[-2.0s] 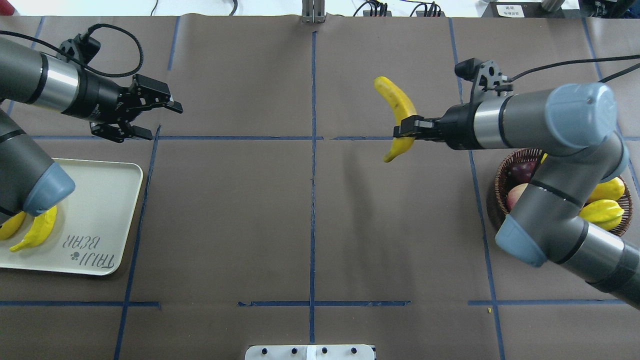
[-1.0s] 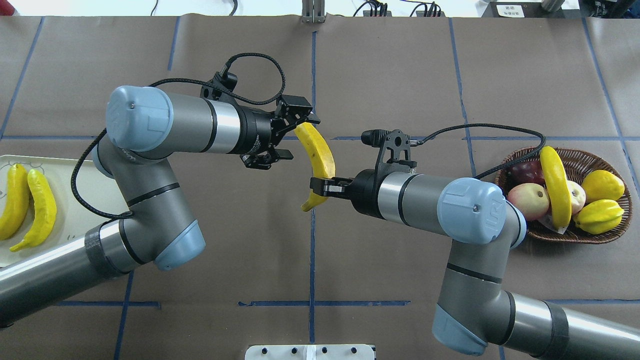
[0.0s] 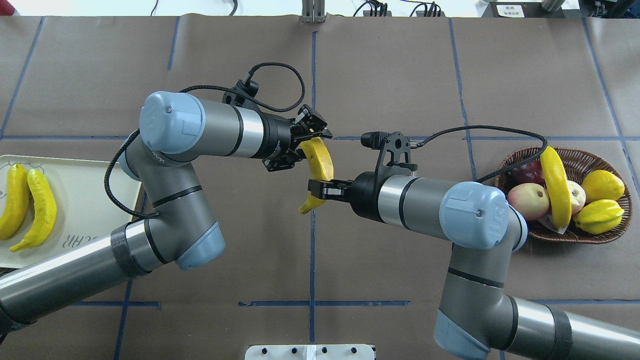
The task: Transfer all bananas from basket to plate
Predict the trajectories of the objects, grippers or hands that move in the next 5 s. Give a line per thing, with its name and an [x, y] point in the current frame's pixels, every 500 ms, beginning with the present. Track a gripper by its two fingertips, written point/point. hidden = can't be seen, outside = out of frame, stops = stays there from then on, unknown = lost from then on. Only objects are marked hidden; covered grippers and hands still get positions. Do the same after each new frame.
yellow banana: [319, 169] [315, 166] [298, 163] [210, 162] [149, 174] [103, 194] [67, 210] [86, 212] stops
robot's left gripper: [311, 156]/[330, 133] [315, 147]/[324, 136] [299, 143]/[308, 133] [218, 136]/[227, 128] [121, 173]/[131, 168] [67, 195]/[78, 191] [54, 194]/[73, 190] [44, 192]/[80, 186] [46, 191]/[82, 185] [49, 190]/[84, 184] [52, 188]/[87, 182]
robot's right gripper: [310, 184]/[324, 185] [301, 188]/[327, 190] [298, 186]/[335, 190] [323, 171]/[359, 177] [395, 153]/[428, 161] [458, 150]/[491, 154] [487, 152]/[520, 154] [505, 161]/[538, 162] [552, 182]/[588, 177] [553, 196]/[591, 186] [547, 205]/[585, 193]

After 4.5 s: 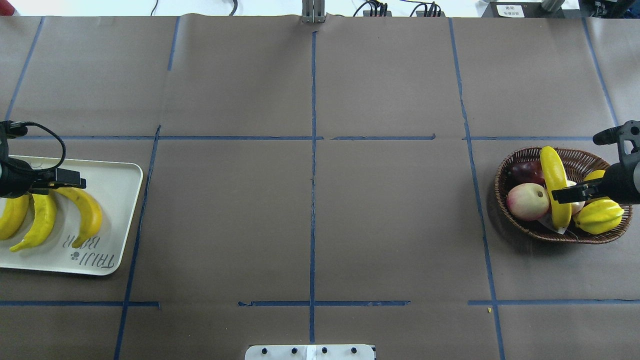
long yellow banana: [556, 189] [558, 188] [559, 187] [561, 182] [565, 165] [530, 152] [437, 146] [368, 167] [339, 180] [327, 183] [321, 187]
robot's left gripper: [49, 190]/[84, 184] [52, 188]/[87, 182] [52, 187]/[87, 182] [54, 186]/[89, 181] [58, 184]/[93, 179] [68, 178]/[102, 172] [114, 156]/[143, 140] [210, 165]/[234, 141] [269, 163]/[294, 136] [292, 162]/[318, 135] [309, 165]/[335, 138]
robot's right gripper: [554, 195]/[591, 185] [548, 204]/[585, 193] [546, 207]/[580, 195] [554, 202]/[571, 196] [565, 185]/[583, 180] [522, 162]/[538, 161] [426, 147]/[438, 153] [353, 179]/[363, 184] [329, 191]/[340, 194] [318, 195]/[329, 197] [311, 198]/[323, 200]

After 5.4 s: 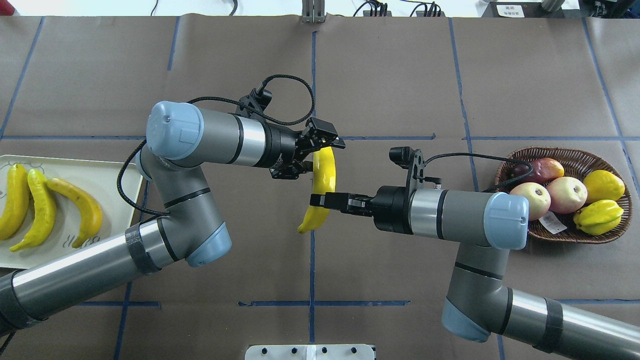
long yellow banana: [321, 187] [323, 187] [321, 186] [296, 174] [219, 148] [129, 169] [64, 196] [56, 203] [58, 206] [64, 215] [62, 232]
robot's left gripper: [320, 167]/[343, 145] [328, 164]/[339, 154] [327, 161]/[337, 151] [308, 152]/[317, 142] [228, 125]/[237, 115] [146, 147]/[155, 139] [76, 176]/[87, 172] [61, 183]/[73, 180] [69, 181]/[81, 179] [68, 181]/[87, 177] [59, 182]/[91, 176]
robot's right gripper: [310, 199]/[322, 201] [311, 198]/[322, 201] [309, 192]/[332, 198] [320, 183]/[343, 189] [368, 137]/[392, 148] [448, 88]/[475, 101] [493, 93]/[523, 99] [500, 96]/[531, 100] stops

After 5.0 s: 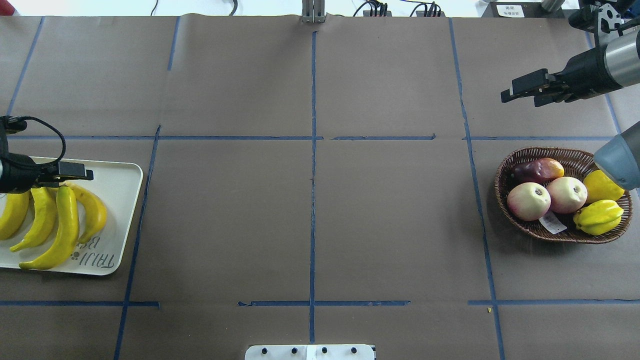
robot's left gripper: [59, 182]/[91, 176] [67, 182]/[100, 174] [56, 160]/[93, 152] outside/[22, 124] outside outside outside outside outside stops
robot's right gripper: [502, 98]/[533, 102] [528, 98]/[560, 99] [600, 96]/[635, 89] outside outside outside outside outside outside stops

